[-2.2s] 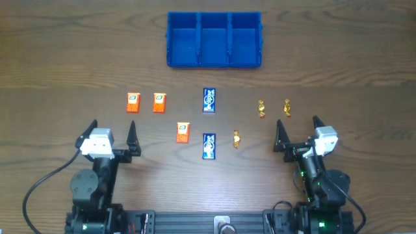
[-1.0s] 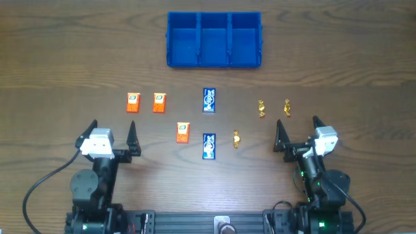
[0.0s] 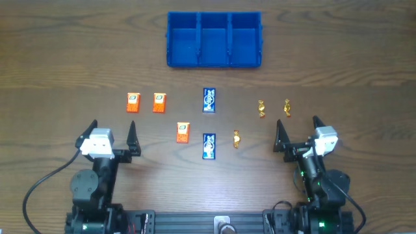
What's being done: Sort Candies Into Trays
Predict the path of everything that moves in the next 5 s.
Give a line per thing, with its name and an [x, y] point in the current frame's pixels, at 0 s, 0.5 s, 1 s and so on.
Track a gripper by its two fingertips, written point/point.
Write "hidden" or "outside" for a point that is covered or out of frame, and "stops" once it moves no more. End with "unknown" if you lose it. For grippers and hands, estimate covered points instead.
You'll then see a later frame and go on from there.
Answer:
orange Tic Tac box: [133, 102] [133, 102] hidden hidden hidden hidden hidden hidden hidden [184, 46] [185, 47]
robot's left gripper: [101, 116]/[137, 120] [101, 109]/[136, 113] [115, 77]/[146, 79] [125, 97]/[152, 99] [126, 100]/[149, 101] [133, 98]/[142, 99] [141, 27]/[152, 27] [187, 14]/[197, 14] [184, 22]/[194, 23] [169, 22]/[199, 23] [151, 94]/[179, 94]

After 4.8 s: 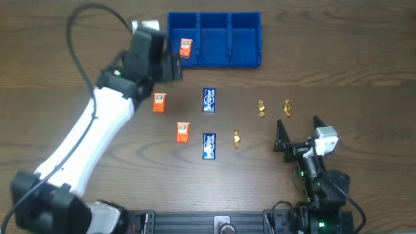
orange Tic Tac box: [159, 103] hidden hidden hidden hidden [188, 53] hidden [189, 54] stops
robot's left gripper: [149, 53]/[182, 53] [154, 97]/[180, 98] [153, 98]/[177, 99] [161, 97]/[170, 98] [179, 8]/[190, 8] [182, 26]/[196, 25] [181, 61]/[215, 62] [175, 128]/[202, 128] [181, 130]/[198, 130] [184, 129]/[193, 129] [172, 7]/[185, 5]

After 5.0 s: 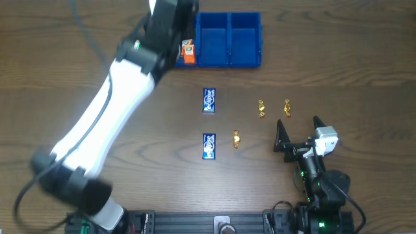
robot's left gripper: [172, 7]/[185, 5] [184, 26]/[194, 26] [176, 27]/[205, 27] [52, 29]/[104, 30] [87, 107]/[126, 108] [102, 116]/[137, 119] stops
robot's right gripper: [281, 119]/[314, 116] [281, 119]/[314, 116] [281, 119]/[314, 116] [281, 119]/[315, 116] [281, 119]/[315, 116] [281, 119]/[315, 116] [285, 117]/[319, 115] [273, 102]/[307, 96] [212, 125]/[243, 122] [196, 147]/[226, 145] [199, 144]/[221, 144]

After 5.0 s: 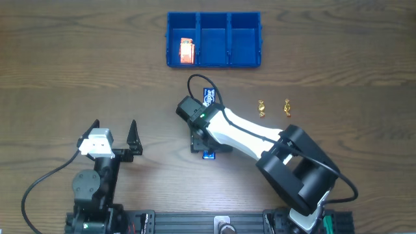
blue Eclipse mint tin: [209, 146] [207, 145] hidden hidden hidden hidden [210, 51] stops
robot's right gripper: [199, 144]/[221, 144] [203, 141]/[212, 141] [209, 39]/[222, 40] [218, 23]/[228, 23] [213, 24]/[223, 24] [200, 49]/[231, 48] [195, 101]/[224, 102] [201, 102]/[215, 102] [204, 101]/[212, 101] [214, 13]/[224, 14] [212, 29]/[220, 29]

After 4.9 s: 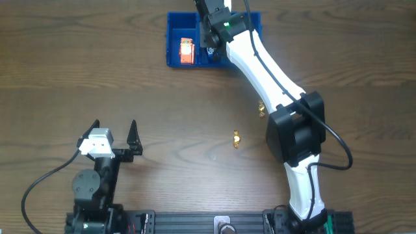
gold-wrapped candy: [237, 139] [237, 139] [237, 139] hidden hidden hidden hidden hidden hidden [249, 59] [249, 59]
robot's right gripper: [212, 29]/[221, 29] [203, 31]/[224, 31] [206, 75]/[235, 72] [225, 131]/[248, 132] [227, 137]/[246, 138] [232, 135]/[236, 135] [239, 43]/[244, 44] [245, 28]/[249, 28] [238, 32]/[259, 32] [249, 95]/[269, 96] [252, 105]/[270, 106]

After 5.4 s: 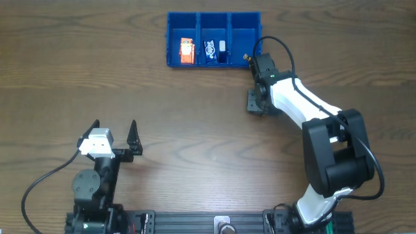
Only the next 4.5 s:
robot's right gripper: [256, 103]/[266, 104] [255, 101]/[259, 101] [246, 9]/[251, 10] [237, 25]/[255, 25] [275, 57]/[302, 62] [273, 100]/[296, 105] [277, 101]/[297, 107] [283, 103]/[291, 105] [274, 100]/[277, 100] [247, 10]/[252, 10]

